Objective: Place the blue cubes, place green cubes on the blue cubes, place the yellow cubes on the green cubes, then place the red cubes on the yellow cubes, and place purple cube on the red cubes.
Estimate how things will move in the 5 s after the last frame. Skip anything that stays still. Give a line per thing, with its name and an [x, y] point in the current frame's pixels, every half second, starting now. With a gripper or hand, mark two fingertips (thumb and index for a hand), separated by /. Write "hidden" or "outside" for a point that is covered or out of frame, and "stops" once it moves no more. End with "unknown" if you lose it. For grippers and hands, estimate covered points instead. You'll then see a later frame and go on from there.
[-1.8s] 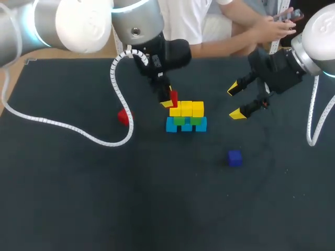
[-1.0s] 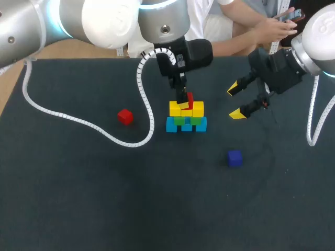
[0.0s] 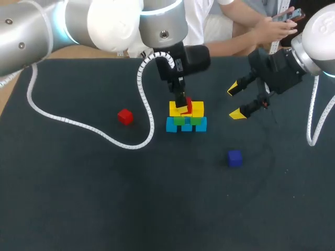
red cube: [186, 106] [185, 103] [185, 102] [184, 102] stops
robot's left gripper: [181, 103]/[183, 110] [181, 100]/[182, 107] [180, 100]/[182, 107] [180, 100]/[181, 107] stops

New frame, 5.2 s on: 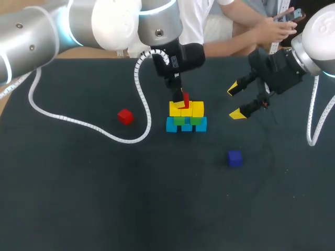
human hand on the left: [274, 19]/[297, 24] [273, 19]/[297, 24] [273, 19]/[297, 24] [272, 19]/[297, 24] [272, 19]/[297, 24] [273, 19]/[297, 24] [273, 19]/[297, 25] [273, 19]/[297, 25] [275, 19]/[297, 25] [284, 14]/[297, 25] [288, 11]/[297, 25]
robot's left gripper: [179, 98]/[180, 105] [178, 91]/[182, 110] [169, 90]/[175, 111] [154, 91]/[162, 114] [140, 105]/[152, 126] [141, 105]/[153, 125] [130, 99]/[145, 120] [102, 104]/[118, 121] [101, 112]/[121, 127] [112, 111]/[131, 126] [117, 114]/[135, 128]

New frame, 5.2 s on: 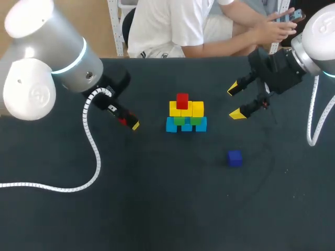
human hand on the left: [288, 11]/[297, 25] [288, 11]/[297, 25] [288, 12]/[297, 25] [282, 15]/[297, 25] [276, 18]/[297, 25] [274, 19]/[297, 25] stops
robot's left gripper: [116, 113]/[134, 127] [119, 112]/[137, 126] [117, 106]/[135, 120] [112, 105]/[130, 119] [115, 108]/[132, 121] [113, 108]/[130, 121] [116, 108]/[133, 121] [117, 109]/[134, 121] [116, 109]/[133, 122] [118, 113]/[128, 121] [119, 116]/[124, 121]

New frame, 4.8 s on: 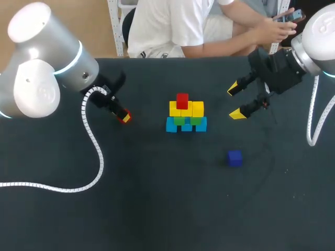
red cube: [125, 116] [122, 124] [124, 133] [142, 145] [150, 156] [152, 155] [153, 154] [172, 164] [195, 175] [213, 181] [216, 178]
robot's left gripper: [120, 115]/[125, 119] [116, 115]/[121, 121] [116, 131]/[123, 138] [135, 142]/[142, 152] [146, 151]/[151, 162] [147, 150]/[152, 161] [147, 150]/[152, 160] [167, 170]/[174, 181] [189, 172]/[195, 183] [206, 176]/[212, 186] [210, 173]/[215, 183]

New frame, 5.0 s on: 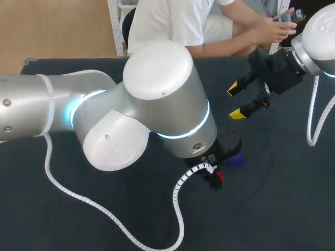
robot's left gripper: [210, 173]/[215, 183] [209, 172]/[215, 182] [210, 170]/[215, 179] [210, 169]/[215, 179] [200, 159]/[216, 184] [178, 155]/[194, 182] [142, 141]/[153, 168] [125, 120]/[134, 147] [127, 114]/[137, 140] [127, 101]/[130, 125] [141, 90]/[144, 113]

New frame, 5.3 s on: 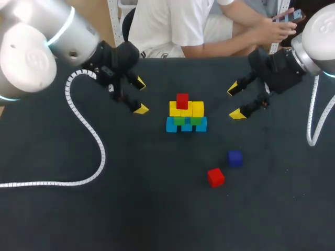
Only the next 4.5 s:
robot's right gripper: [232, 116]/[231, 94] [232, 116]/[230, 94] [226, 141]/[223, 118] [246, 173]/[232, 146] [234, 190]/[219, 162] [225, 186]/[210, 161] [224, 183]/[211, 158] [222, 183]/[209, 158] [218, 181]/[208, 164] [217, 179]/[207, 164]

